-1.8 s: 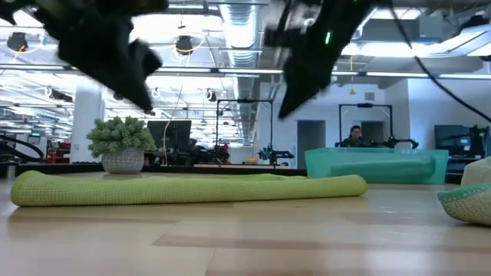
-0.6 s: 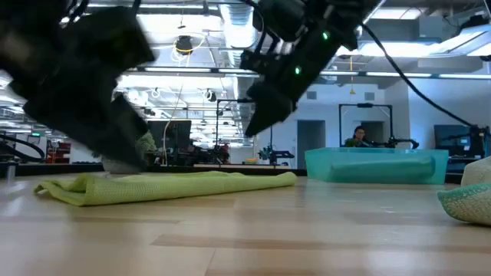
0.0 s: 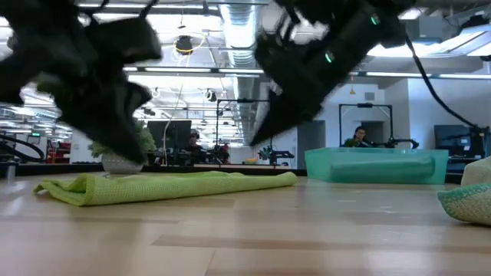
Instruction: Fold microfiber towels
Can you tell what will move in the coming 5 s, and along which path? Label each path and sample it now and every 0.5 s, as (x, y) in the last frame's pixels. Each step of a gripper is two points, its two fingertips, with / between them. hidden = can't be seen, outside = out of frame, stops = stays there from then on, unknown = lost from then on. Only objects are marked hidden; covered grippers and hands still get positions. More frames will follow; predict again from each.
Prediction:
green microfiber towel: (162, 187) (168, 192) (175, 195) (176, 195) (228, 190) (248, 187) (238, 188) (228, 188) (216, 188) stops
robot's left gripper: (142, 162)/(142, 162) (186, 201)/(186, 201) (247, 90)/(247, 90) (206, 164)/(206, 164) (196, 193)/(196, 193) (186, 156)/(186, 156) (151, 156)/(151, 156) (130, 191)/(130, 191) (132, 169)/(132, 169) (89, 160)/(84, 161) (95, 159)/(75, 163)
robot's right gripper: (250, 142)/(251, 142) (248, 178)/(248, 177) (260, 116)/(260, 117) (227, 128)/(228, 129) (284, 213)/(284, 213) (352, 172)/(352, 172) (321, 137)/(321, 137) (348, 199)/(348, 199) (350, 147)/(350, 147) (391, 110)/(380, 113) (406, 192)/(368, 178)

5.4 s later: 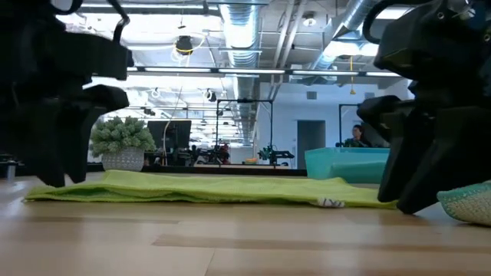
green microfiber towel: (213, 189) (222, 184) (224, 176) (226, 169) (225, 166) (222, 167) (216, 185) stops
robot's left gripper: (77, 183)/(58, 189) (72, 191)/(54, 197) (69, 192)/(50, 198) (69, 192)/(50, 199) (68, 192)/(49, 199) (68, 193)/(49, 199) (67, 193)/(48, 200) (65, 194)/(46, 200) (63, 194)/(44, 201) (92, 145)/(76, 147) (236, 113)/(234, 112)
robot's right gripper: (399, 218)/(378, 207) (362, 173)/(361, 173) (347, 133)/(347, 133) (313, 123)/(313, 123) (293, 106)/(293, 106) (279, 97)/(279, 97) (324, 175)/(324, 175) (363, 175)/(363, 175) (371, 182)/(371, 182) (379, 198)/(379, 198) (377, 198)/(377, 198)

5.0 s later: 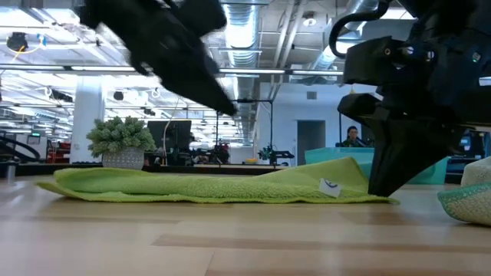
green microfiber towel: (219, 186) (220, 185) (228, 184) (237, 185) (241, 186) (245, 187) (255, 188) (258, 189) (259, 189) (263, 189) (273, 189)
robot's left gripper: (236, 113)/(234, 112) (296, 164)/(296, 164) (284, 186)/(284, 186) (286, 169)/(286, 169) (279, 181)/(279, 181) (299, 165)/(299, 165) (260, 194)/(260, 194) (275, 180)/(275, 180) (382, 184)/(382, 184) (391, 222)/(391, 222) (380, 230)/(380, 230)
robot's right gripper: (377, 198)/(377, 198) (377, 198)/(376, 198) (385, 201)/(385, 201) (390, 202)/(390, 202) (387, 202)/(387, 202) (389, 200)/(388, 200) (403, 189)/(395, 187) (436, 159)/(407, 156) (377, 122)/(371, 124) (368, 182)/(368, 182) (381, 186)/(381, 186)

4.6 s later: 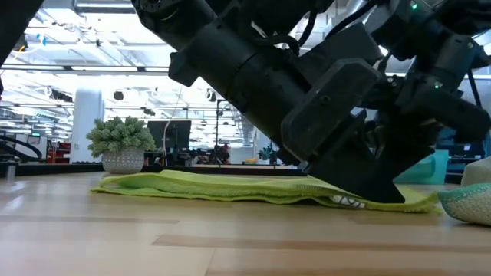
green microfiber towel: (264, 189) (275, 189) (286, 202) (148, 201) (78, 197) (68, 194) (71, 195) (74, 196) (82, 199) stops
robot's left gripper: (388, 225)/(388, 225) (380, 230)/(380, 230) (279, 263)/(279, 263) outside outside outside outside outside outside outside outside
robot's right gripper: (369, 191)/(369, 191) (386, 182)/(386, 182) (380, 156)/(380, 156) (254, 118)/(254, 118) (200, 152)/(200, 152) (193, 184)/(193, 184) (179, 140)/(179, 140) (154, 155)/(154, 155) (163, 192)/(163, 192) (169, 116)/(169, 116) (129, 62)/(133, 71)

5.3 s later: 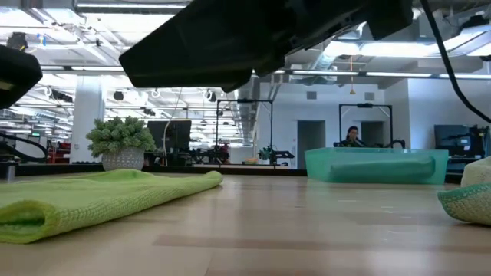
green microfiber towel: (84, 200) (84, 200) (87, 202) (85, 203) (85, 203) (89, 202) (118, 92) (230, 138) (192, 155) (168, 162) (158, 172)
robot's left gripper: outside outside outside outside outside outside outside outside (144, 113)/(144, 113) (126, 115)/(125, 115) (90, 170)/(90, 170)
robot's right gripper: (128, 62)/(136, 76) (131, 67)/(138, 81) (80, 152)/(86, 147) (92, 203)/(97, 179) (107, 267)/(112, 236) (131, 223)/(131, 221) outside outside (225, 90)/(225, 90) (233, 112)/(233, 112) (239, 145)/(239, 145)

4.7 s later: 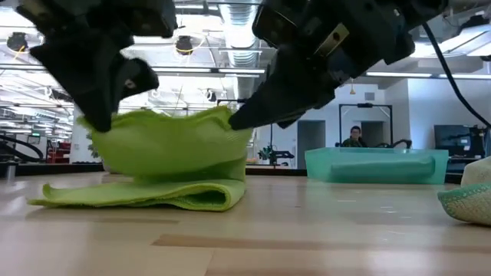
green microfiber towel: (162, 163) (157, 177) (152, 183) (142, 186) (139, 188) (136, 189) (137, 189) (138, 189) (150, 187) (162, 185) (172, 183)
robot's left gripper: (105, 132)/(105, 132) (86, 179)/(86, 179) (74, 179)/(74, 179) (64, 182)/(64, 182) (64, 183)/(62, 183) (63, 148)/(28, 143) (129, 181)/(118, 182) (170, 151)/(170, 151) (187, 182)/(187, 182) (189, 150)/(189, 150) (158, 188)/(158, 188)
robot's right gripper: (234, 125)/(234, 125) (239, 153)/(239, 153) (235, 168)/(235, 168) (246, 147)/(239, 156) (227, 86)/(224, 103) (205, 132)/(204, 142) (213, 174)/(212, 175) (210, 137)/(208, 141) (223, 185)/(223, 185) (232, 129)/(232, 129) (230, 164)/(230, 164)

